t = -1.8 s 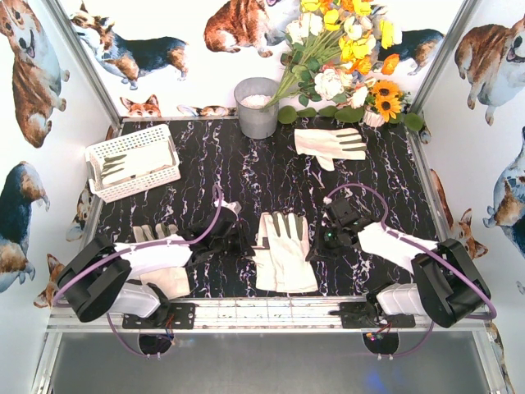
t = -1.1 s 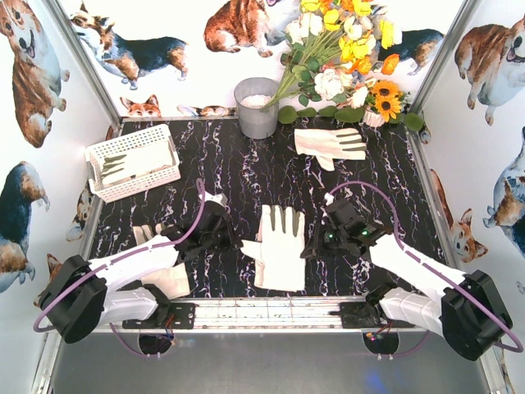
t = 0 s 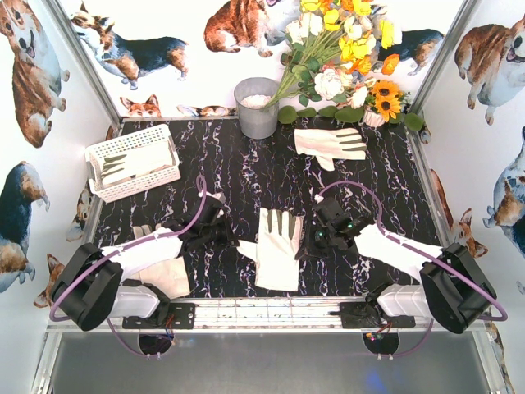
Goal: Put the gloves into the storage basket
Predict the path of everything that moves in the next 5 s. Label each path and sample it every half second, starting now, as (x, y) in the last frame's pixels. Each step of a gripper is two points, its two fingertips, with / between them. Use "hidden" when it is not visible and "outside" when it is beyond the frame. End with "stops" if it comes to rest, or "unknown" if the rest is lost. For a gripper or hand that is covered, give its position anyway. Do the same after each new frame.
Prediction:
cream work glove with olive finger strips: (276, 250) (279, 250) (279, 250) (279, 250) (278, 251) (278, 251) (278, 250) (277, 250) (277, 245) (274, 239) (271, 238)
cream work glove with grey band: (275, 250) (279, 250) (279, 250) (279, 250) (279, 251) (279, 251) (279, 250) (278, 250) (278, 245) (274, 239) (272, 238)
robot's left gripper: (239, 244)/(239, 244) (236, 244)/(239, 243) (250, 235)/(258, 235) (261, 250)/(265, 249) (260, 254)/(261, 254) (261, 254)/(261, 254) (261, 254)/(261, 254) (255, 250)/(262, 250) (243, 241)/(261, 240) (251, 236)/(263, 239) (259, 233)/(263, 239)
robot's right gripper: (297, 257)/(297, 257) (298, 258)/(298, 258) (299, 259)/(299, 259) (299, 259)/(299, 259) (298, 254)/(303, 255) (296, 257)/(305, 260) (292, 259)/(297, 263) (293, 259)/(294, 259) (291, 247)/(291, 247) (288, 241)/(288, 241) (286, 239)/(286, 239)

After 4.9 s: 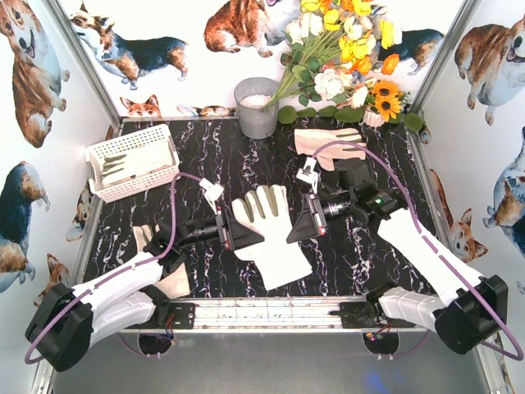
cream work glove with olive finger strips: (271, 238) (272, 235) (272, 235) (271, 236) (269, 234) (267, 231) (266, 228) (264, 237) (263, 246) stops
cream work glove with grey band: (272, 238) (273, 235) (273, 236) (273, 237) (271, 234) (269, 231) (267, 229) (266, 237) (265, 246) stops
robot's left gripper: (258, 232)/(264, 238) (259, 233)/(262, 240) (264, 238)/(261, 244) (260, 236)/(258, 241) (259, 234)/(258, 237) (256, 233)/(256, 233) (252, 232)/(252, 232) (251, 237)/(251, 237) (249, 245)/(249, 245) stops
robot's right gripper: (287, 240)/(287, 240) (286, 234)/(286, 234) (286, 235)/(286, 235) (290, 237)/(290, 237) (289, 235)/(289, 235) (288, 230)/(288, 230) (287, 230)/(287, 230) (283, 238)/(283, 238) (283, 243)/(284, 244) (277, 246)/(282, 248) (267, 248)/(273, 249)

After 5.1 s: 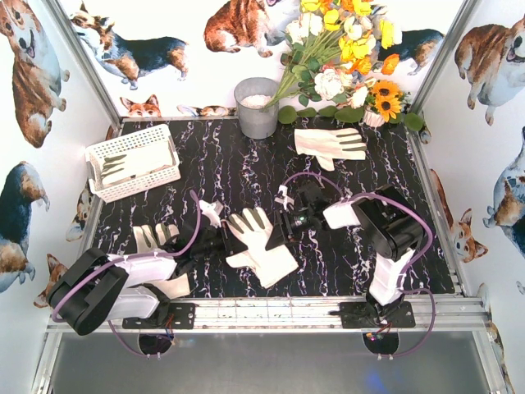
cream work glove with olive finger strips: (260, 247) (258, 246) (258, 246) (258, 245) (258, 243) (225, 215) (168, 165) (141, 157) (136, 154) (137, 157) (138, 160)
cream work glove with grey band: (261, 248) (260, 247) (259, 247) (259, 245) (258, 244) (226, 216) (168, 167) (141, 160) (137, 158) (137, 160) (138, 163)
robot's left gripper: (248, 248)/(248, 248) (243, 250)/(247, 248) (243, 251)/(250, 249) (255, 248)/(259, 245) (255, 247)/(255, 247) (234, 223)/(234, 223) (160, 161)/(160, 161) (134, 152)/(134, 152) (133, 153)/(133, 152) (131, 146)/(132, 146) (136, 159)/(136, 159)
robot's right gripper: (266, 248)/(270, 249) (267, 249)/(267, 249) (267, 249)/(267, 249) (267, 248)/(267, 248) (267, 247)/(268, 247) (281, 222)/(293, 221) (300, 208)/(317, 204) (303, 214)/(320, 209) (301, 215)/(318, 210) stops

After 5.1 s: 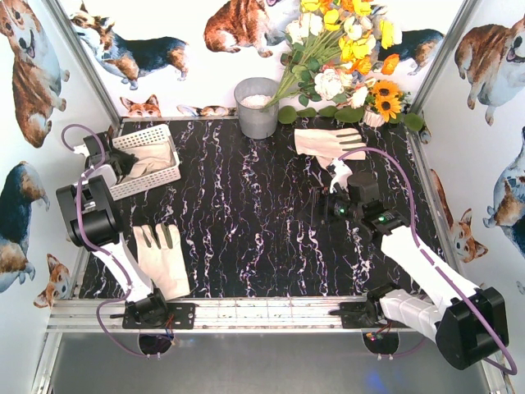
robot's left gripper: (136, 159)/(136, 159) (130, 169)/(138, 155) (113, 165)/(122, 155) (132, 173)/(135, 169) (133, 173)/(140, 167) (102, 147)/(124, 135) (112, 195)/(137, 185) (114, 204)/(138, 193) (117, 204)/(140, 193) stops
robot's right gripper: (298, 214)/(315, 210) (298, 214)/(315, 211) (298, 214)/(315, 210) (298, 213)/(315, 209) (302, 209)/(320, 205) (321, 190)/(344, 190) (328, 184)/(345, 183) (321, 169)/(332, 167) (321, 172)/(327, 171) (322, 170)/(327, 169) (322, 169)/(328, 167)

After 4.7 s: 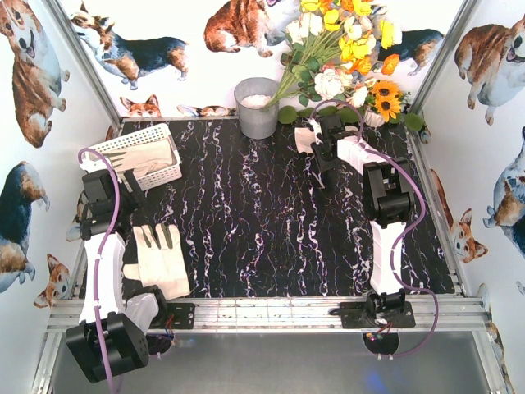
cream work glove with grey band: (330, 144) (330, 144) (330, 144) (331, 155) (334, 182) (314, 202) (298, 219) (313, 225) (295, 219) (277, 218) (271, 218)
robot's left gripper: (119, 204)/(140, 195) (119, 204)/(140, 195) (119, 204)/(140, 195) (119, 204)/(141, 195) (161, 195)/(183, 194) (243, 204)/(260, 223) (282, 192)/(290, 218) (296, 215)/(296, 215) (292, 231)/(293, 231) (250, 237)/(267, 235) (231, 212)/(247, 210)
robot's right gripper: (322, 170)/(327, 168) (322, 164)/(328, 162) (323, 165)/(329, 162) (326, 164)/(326, 164) (328, 201)/(328, 201) (319, 210)/(319, 210) (313, 223)/(313, 223) (320, 209)/(320, 209) (283, 200)/(283, 200) (266, 197)/(278, 194) (288, 212)/(297, 213)

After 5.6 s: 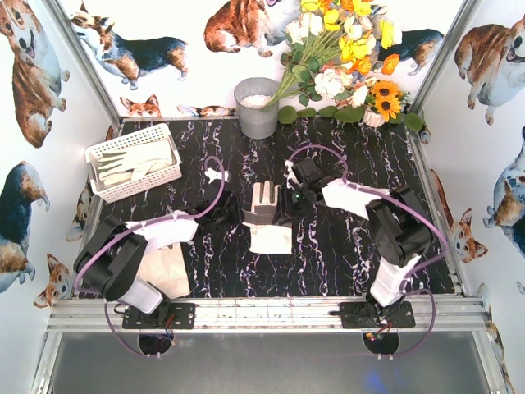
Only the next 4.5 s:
cream work glove with grey band: (270, 218) (269, 229) (266, 236) stops
cream work glove with olive finger strips: (159, 262) (159, 262) (159, 262) (159, 262) (162, 259) (177, 245) (190, 229) (190, 229) (190, 227) (189, 215)
robot's left gripper: (238, 216)/(244, 215) (240, 227)/(240, 227) (217, 241)/(231, 236) (175, 252)/(186, 245) (179, 251)/(182, 250) (202, 227)/(202, 227) (185, 209)/(197, 202) (166, 229)/(176, 221) (179, 219)/(184, 215) (184, 199)/(184, 199)
robot's right gripper: (273, 222)/(278, 223) (275, 233)/(279, 233) (276, 245)/(285, 246) (275, 224)/(285, 224) (279, 222)/(289, 222) (280, 222)/(289, 222) (269, 226)/(278, 227) (234, 228)/(243, 229) (215, 230)/(224, 231) (223, 216)/(231, 216)

